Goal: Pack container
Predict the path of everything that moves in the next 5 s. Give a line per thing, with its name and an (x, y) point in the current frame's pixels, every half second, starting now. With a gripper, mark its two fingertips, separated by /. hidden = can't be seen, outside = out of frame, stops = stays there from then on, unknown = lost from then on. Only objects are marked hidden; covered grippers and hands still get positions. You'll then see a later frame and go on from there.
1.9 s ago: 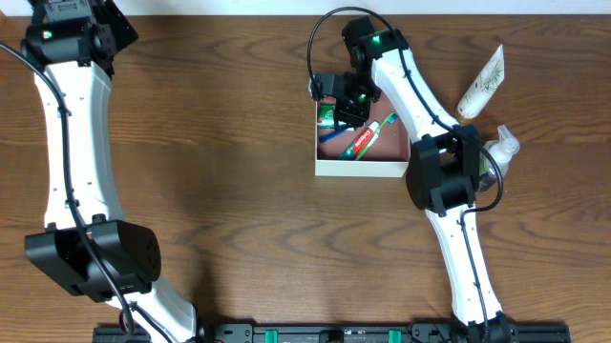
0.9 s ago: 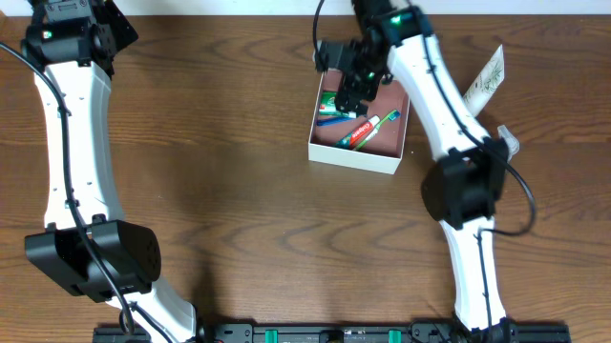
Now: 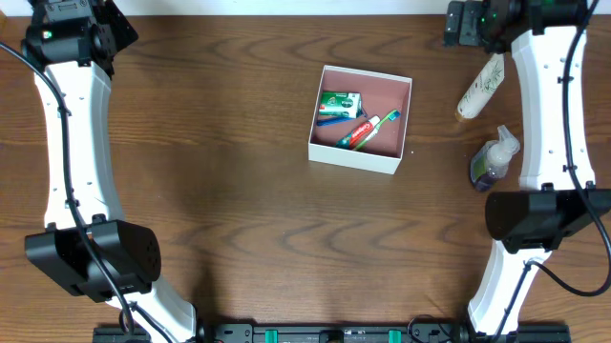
white tube with leaf print: (482, 86) (482, 86) (481, 86) (479, 87) (455, 33) (383, 50) (370, 59) (350, 78) (335, 92) (327, 97) (323, 101)
robot's right gripper: (451, 31)/(505, 37) (475, 44)/(525, 59) (482, 76)/(513, 86) (489, 72)/(489, 72) (476, 4)/(476, 4) (401, 9)/(401, 9) (368, 21)/(368, 21) (349, 43)/(349, 43) (330, 62)/(330, 62) (329, 67)/(329, 67) (323, 69)/(323, 69)

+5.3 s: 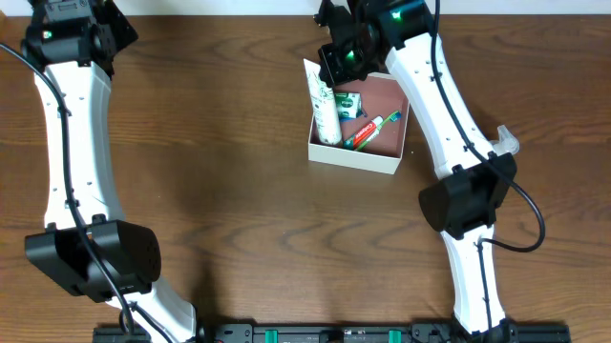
white tube with leaf print: (323, 104) (323, 105) (331, 108) (332, 118) stops
robot's right gripper: (321, 78)/(321, 78) (320, 81)/(320, 81) (332, 99)/(336, 98) (330, 97)/(344, 94) (360, 45)/(385, 42) (467, 42)/(514, 44) (491, 102)/(553, 107) (504, 129)/(563, 127) (483, 145)/(533, 139) (478, 157)/(525, 150) (485, 153)/(515, 147)

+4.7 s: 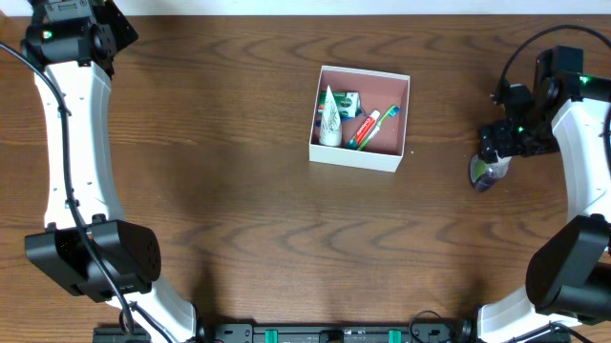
white box with pink interior: (360, 118) (360, 118) (360, 118) (360, 118) (360, 118) (360, 118) (360, 120) (361, 121) (361, 121) (365, 124) (371, 130)
clear pump bottle with blue liquid: (493, 160) (491, 159) (488, 132) (470, 90) (429, 90) (398, 106) (387, 117) (385, 121) (384, 122) (385, 126) (389, 133)
green and white soap pack: (340, 104) (340, 104) (340, 104) (340, 104) (340, 104) (340, 104) (342, 105) (344, 106) (344, 106) (348, 108) (356, 112)
red toothpaste tube: (364, 130) (364, 130) (364, 130) (364, 130) (364, 130) (364, 130) (364, 131) (364, 133) (364, 133) (366, 138) (369, 145)
green toothbrush: (378, 128) (378, 128) (378, 128) (378, 128) (378, 128) (378, 128) (379, 130) (379, 131) (379, 131) (382, 136) (388, 142)
blue razor: (341, 119) (341, 119) (341, 119) (341, 119) (341, 119) (341, 119) (342, 119) (344, 119) (344, 119) (348, 122) (353, 127)
robot's right gripper: (481, 154)/(522, 147) (493, 149)/(508, 147) (492, 136)/(504, 135) (486, 49)/(498, 47) (415, 37)/(422, 34) (380, 61)/(386, 59) (372, 76)/(378, 74) (369, 80)/(374, 78) (368, 86)/(374, 84) (368, 86)/(373, 83) (371, 101)/(378, 98)

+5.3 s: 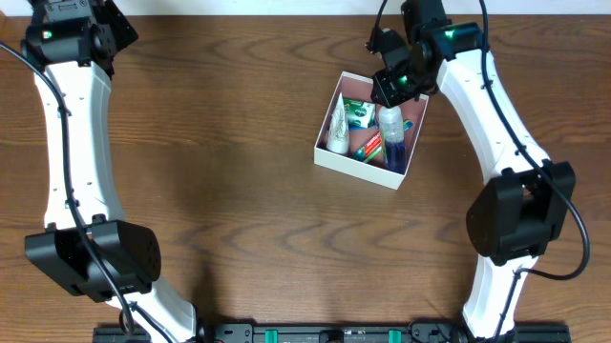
clear pump bottle with blue liquid: (391, 132) (394, 137) (392, 149) (396, 147) (386, 151) (389, 152) (393, 153) stops
robot's right gripper: (375, 98)/(382, 94) (384, 111)/(393, 107) (387, 127)/(398, 123) (389, 136)/(401, 131) (381, 138)/(392, 135) (381, 144)/(395, 140) (380, 144)/(397, 139) (388, 131)/(407, 128) (411, 80)/(458, 78) (532, 60)/(599, 76) (528, 61)/(590, 83)

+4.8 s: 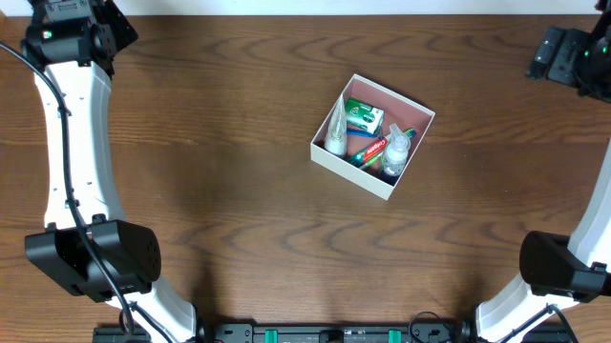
robot's left gripper: (54, 56)/(104, 27) (54, 56)/(104, 27) (54, 56)/(104, 27) (54, 56)/(103, 27) (54, 56)/(103, 27) (54, 56)/(104, 27) (54, 56)/(104, 27) (54, 56)/(104, 27) (54, 56)/(104, 27) (54, 56)/(104, 27) (66, 65)/(116, 39)
robot's right gripper: (540, 63)/(604, 84) (520, 60)/(581, 82) (528, 59)/(592, 77) (555, 23)/outside (500, 109)/(562, 113) (480, 168)/(538, 171) (467, 184)/(523, 186) (463, 190)/(517, 192) stops

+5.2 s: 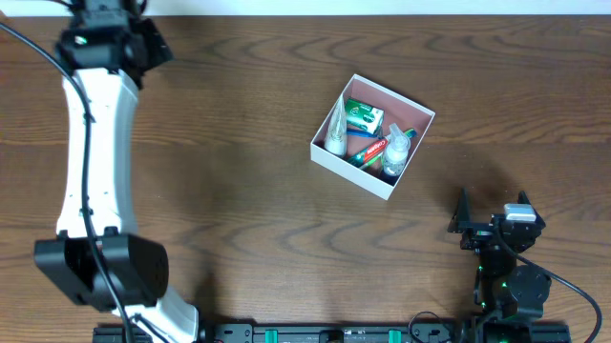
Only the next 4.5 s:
robot's left gripper: (93, 69)/(144, 46) (118, 105)/(168, 83) (132, 170)/(179, 150) (139, 201)/(184, 182) (138, 204)/(186, 188) (155, 198)/(205, 191) stops

